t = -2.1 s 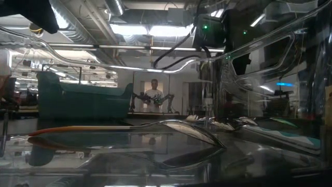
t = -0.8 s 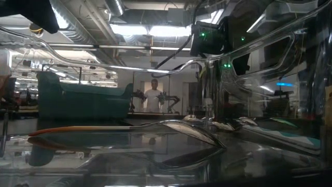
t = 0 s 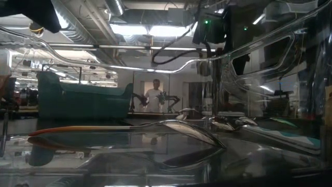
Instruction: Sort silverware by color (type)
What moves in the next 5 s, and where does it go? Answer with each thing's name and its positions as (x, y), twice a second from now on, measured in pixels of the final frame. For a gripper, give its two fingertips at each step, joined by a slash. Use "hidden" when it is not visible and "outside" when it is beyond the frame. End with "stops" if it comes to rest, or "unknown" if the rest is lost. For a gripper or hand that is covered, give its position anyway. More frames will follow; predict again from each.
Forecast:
silver spoon with gray handle: (201, 112) (196, 81) (167, 42) (155, 22) (155, 22) (155, 24) (156, 25) (155, 24) (153, 27) (149, 35) (130, 48)
robot's left gripper: (59, 33)/(60, 31) (85, 19)/(86, 17) (106, 24)/(112, 20) (135, 17)/(142, 13) (145, 14)/(152, 10) (147, 14)/(154, 10) (147, 15)/(154, 11) (149, 14)/(152, 12) (152, 14)/(153, 13) (153, 23)/(154, 23) (138, 56)/(138, 56)
robot's right gripper: (216, 115)/(216, 115) (194, 86)/(194, 86) (155, 35)/(155, 35) (152, 14)/(153, 14) (153, 16)/(153, 16) (154, 21)/(154, 21) (152, 18)/(152, 19) (152, 18)/(152, 18) (152, 20)/(152, 20) (158, 36)/(161, 41) (187, 54)/(189, 58)

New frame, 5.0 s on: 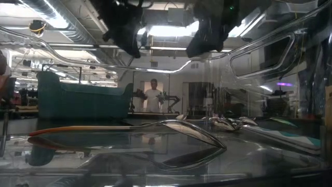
silver spoon with gray handle: (130, 48) (109, 69) (97, 80) (95, 84) hidden hidden hidden hidden hidden hidden hidden
robot's left gripper: (138, 56)/(138, 56) (114, 72)/(114, 73) (103, 80)/(104, 81) (98, 88)/(99, 88) (97, 91)/(97, 92) (96, 98)/(96, 98) (97, 97)/(97, 99) (97, 97)/(97, 99) (96, 95)/(96, 96) (102, 74)/(102, 74) (111, 60)/(112, 59)
robot's right gripper: (187, 54)/(189, 58) (198, 66)/(201, 69) (199, 66)/(201, 70) (199, 66)/(201, 70) (198, 66)/(200, 70) (198, 66)/(200, 69) (198, 66)/(200, 69) (198, 66)/(200, 69) (198, 66)/(201, 70) (198, 66)/(200, 69) (186, 52)/(187, 57)

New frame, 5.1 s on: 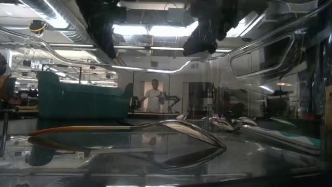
robot's left gripper: (114, 58)/(114, 57) (124, 48)/(124, 47) (124, 46)/(124, 45) (124, 46)/(125, 45) (125, 45)/(126, 44) (124, 40)/(124, 38) (117, 24)/(117, 22) (110, 11)/(111, 8) (109, 8)/(109, 4) (114, 16)/(115, 12) (137, 31)/(139, 27)
robot's right gripper: (183, 49)/(183, 54) (178, 77)/(175, 81) (170, 105)/(166, 106) (164, 121)/(160, 121) (162, 127)/(159, 126) (163, 128)/(160, 127) (161, 127)/(160, 127) (159, 121)/(159, 121) (150, 89)/(150, 89) (152, 82)/(152, 82) (181, 50)/(181, 50)

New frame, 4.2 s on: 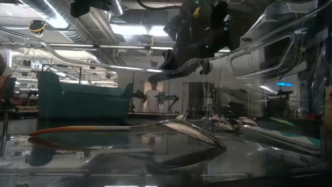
black utensil: (139, 123) (139, 123) (139, 123) (139, 123) (139, 123) (139, 123) (139, 123) (140, 112) (141, 84) (116, 60) (49, 47)
robot's left gripper: (109, 9)/(110, 5) (120, 25)/(121, 21) (150, 37)/(153, 29) (156, 85)/(160, 79) (151, 109)/(155, 109) (148, 122)/(151, 125) (149, 123)/(150, 123) (150, 121)/(150, 121) (151, 83)/(151, 83) (119, 52)/(119, 52) (64, 49)/(64, 49)
robot's right gripper: (150, 81)/(150, 81) (157, 68)/(157, 68) (195, 43)/(195, 43) (206, 39)/(206, 39) (206, 40)/(206, 40) (207, 40)/(207, 40) stops

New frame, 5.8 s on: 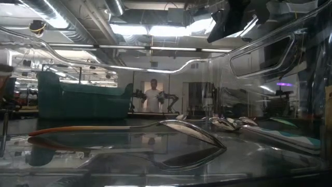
robot's left gripper: outside outside outside outside outside outside outside outside (49, 12)/outside (56, 16)/(58, 2) (56, 15)/(58, 2)
robot's right gripper: (208, 42)/(208, 42) (208, 42)/(208, 42) (208, 42)/(208, 42) (208, 42)/(208, 42) (208, 42)/(208, 42) (208, 42)/(208, 42) (209, 42)/(207, 42) (223, 63)/(219, 62) (230, 93)/(226, 93) (230, 114)/(225, 113) (226, 120)/(221, 118)

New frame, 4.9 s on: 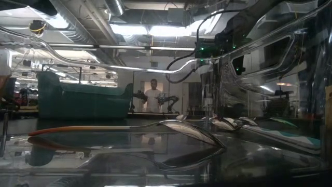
robot's left gripper: (56, 15)/(58, 2) (56, 15)/(58, 2) (57, 15)/(59, 1) (62, 15)/(65, 2) (83, 25)/(87, 15) (99, 33)/(104, 26) (108, 39)/(113, 33) (114, 34)/(120, 29) (128, 29)/(134, 26) (148, 24)/(154, 22) (162, 23)/(167, 19)
robot's right gripper: (226, 120)/(221, 118) (228, 120)/(223, 119) (229, 123)/(224, 122) (228, 126)/(227, 125) (227, 125)/(227, 125) (223, 110)/(223, 110) (219, 98)/(219, 98) (190, 70)/(190, 70) (175, 49)/(175, 49) (169, 32)/(169, 32) (169, 31)/(169, 31)

